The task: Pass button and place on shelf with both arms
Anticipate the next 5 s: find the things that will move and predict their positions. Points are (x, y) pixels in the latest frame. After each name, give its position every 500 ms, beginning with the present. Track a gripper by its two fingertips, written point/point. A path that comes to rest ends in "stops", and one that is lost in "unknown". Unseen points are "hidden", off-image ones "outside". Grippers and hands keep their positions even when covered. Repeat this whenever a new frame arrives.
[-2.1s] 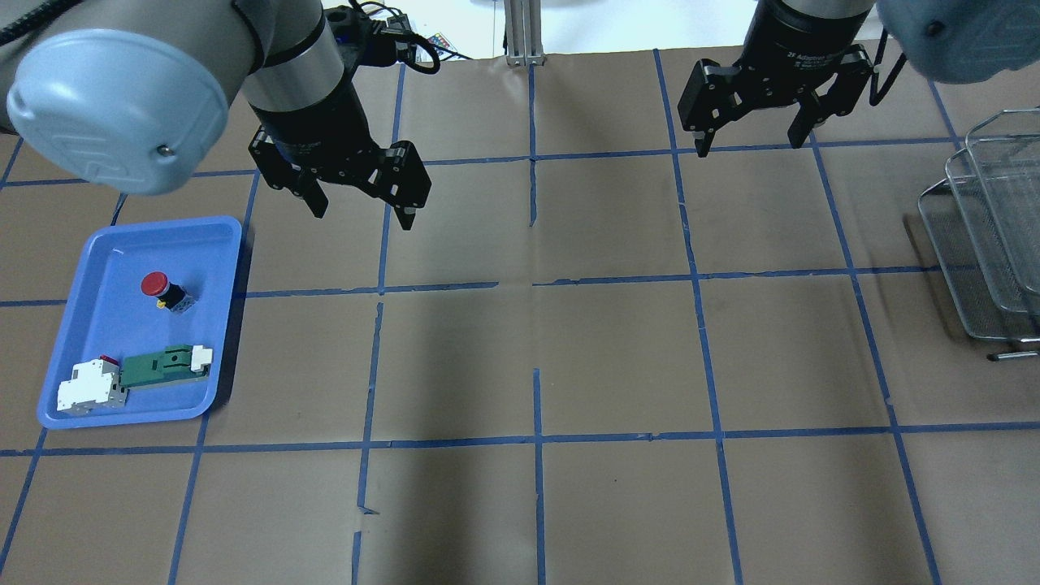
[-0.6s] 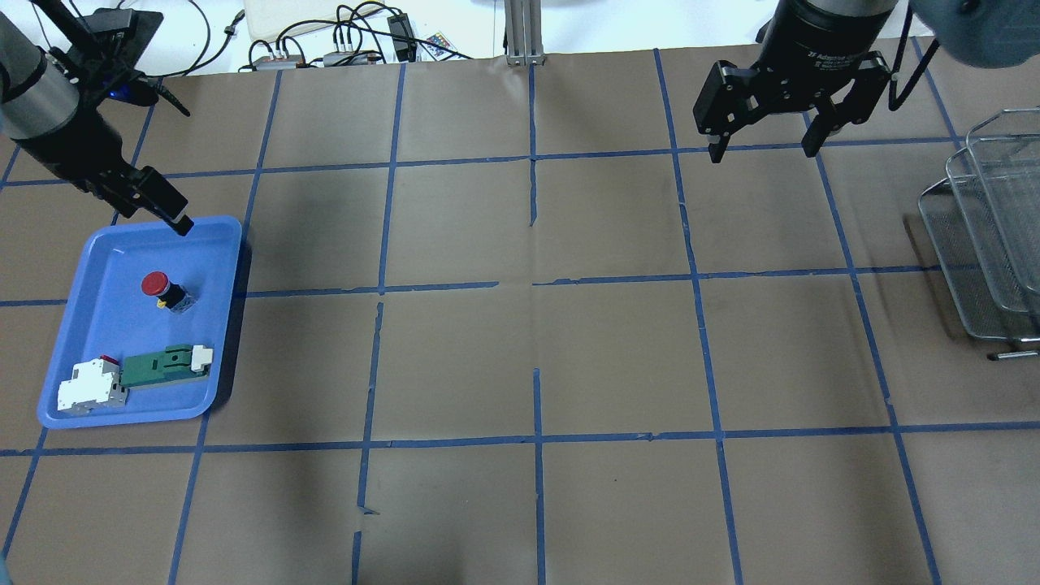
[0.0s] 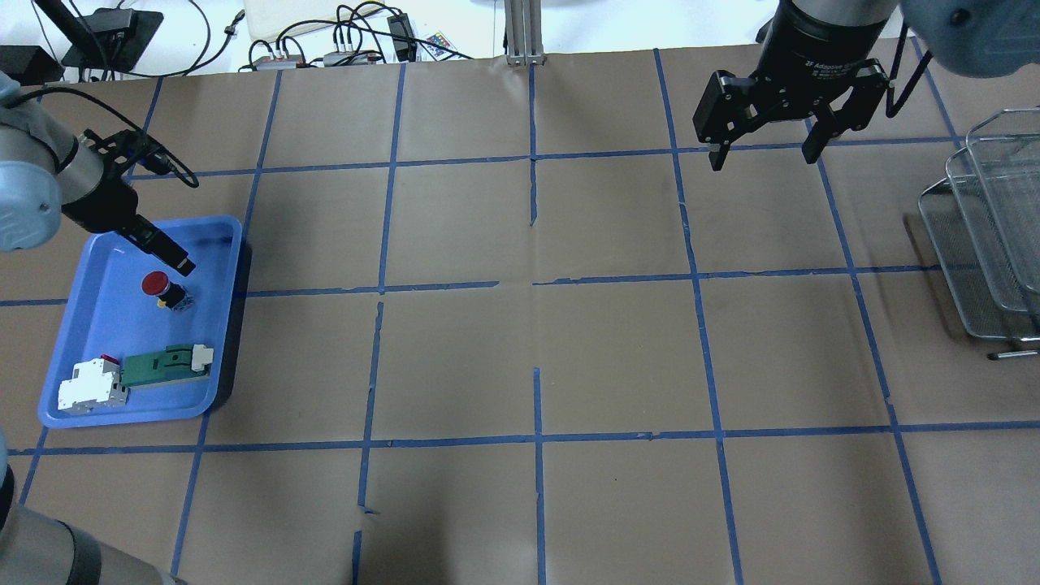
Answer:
red push button: (164, 291) (164, 291) (165, 290) (180, 282) (208, 273) (319, 260) (482, 229) (576, 211) (653, 197) (688, 181) (694, 176)
robot's left gripper: (147, 248)/(185, 272) (142, 274)/(177, 298) (151, 277)/(179, 297) (155, 275)/(170, 286) (208, 257)/(222, 261) (309, 251)/(324, 241) (477, 224)/(492, 207) (598, 203)/(617, 181) (657, 191)/(676, 163) (670, 181)/(689, 151) (677, 175)/(696, 144)
robot's right gripper: (719, 165)/(805, 157) (718, 165)/(805, 158) (717, 160)/(803, 153) (717, 156)/(803, 148) (729, 149)/(813, 136) (774, 139)/(840, 107) (797, 173)/(829, 119) (787, 208)/(779, 135) (774, 257)/(750, 172) (776, 275)/(752, 179) (766, 250)/(755, 152)

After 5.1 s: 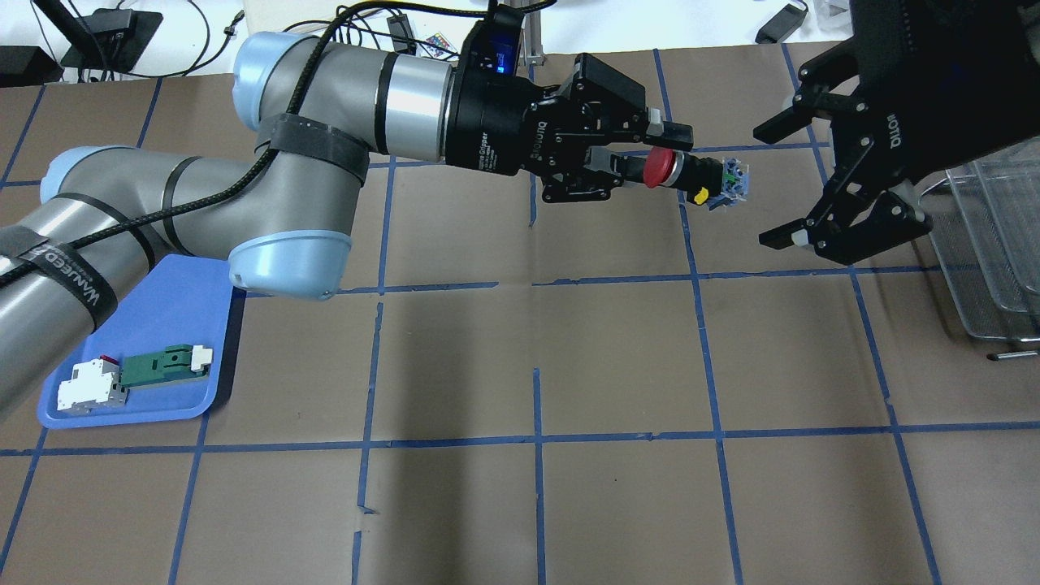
red push button: (695, 175) (697, 175) (697, 174) (697, 173) (699, 172) (701, 172) (702, 172) (700, 171) (731, 165) (834, 152) (928, 139)
robot's left gripper: (678, 175)/(696, 143) (679, 177)/(698, 145) (679, 174)/(697, 142) (679, 173)/(698, 140) (679, 172)/(698, 140) (683, 171)/(702, 138) (683, 173)/(703, 139) (681, 172)/(702, 136) (648, 179)/(693, 100) (562, 157)/(621, 97) (413, 171)/(491, 153)
robot's right gripper: (764, 241)/(758, 143) (754, 228)/(759, 131) (738, 241)/(741, 146) (731, 242)/(734, 147) (721, 243)/(722, 148) (720, 247)/(720, 153) (715, 219)/(715, 170) (714, 213)/(715, 169) (719, 207)/(720, 165) (841, 178)/(842, 142) (955, 149)/(958, 118)

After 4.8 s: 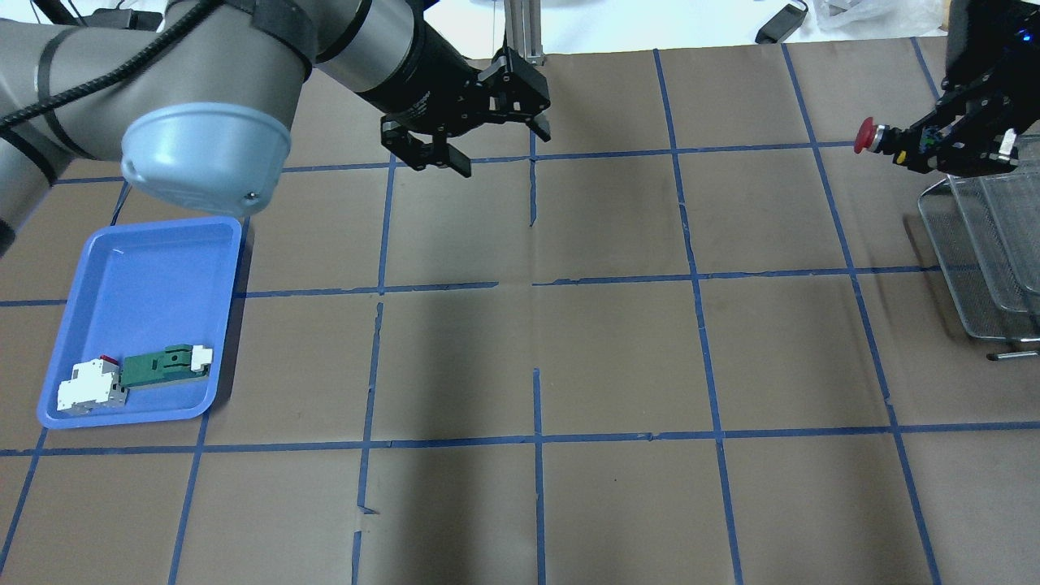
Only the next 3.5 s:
red push button: (899, 143) (978, 131) (1027, 153) (1029, 176) hidden (1027, 182) hidden (1027, 182)
robot's left gripper: (476, 169)/(547, 133) (314, 170)/(396, 173) (270, 165)/(352, 176) (266, 183)/(349, 193) stops
robot's right gripper: (915, 161)/(917, 129) (1019, 137)/(1019, 107) outside outside outside (869, 233)/(907, 182) (728, 223)/(797, 188) (716, 193)/(798, 176)

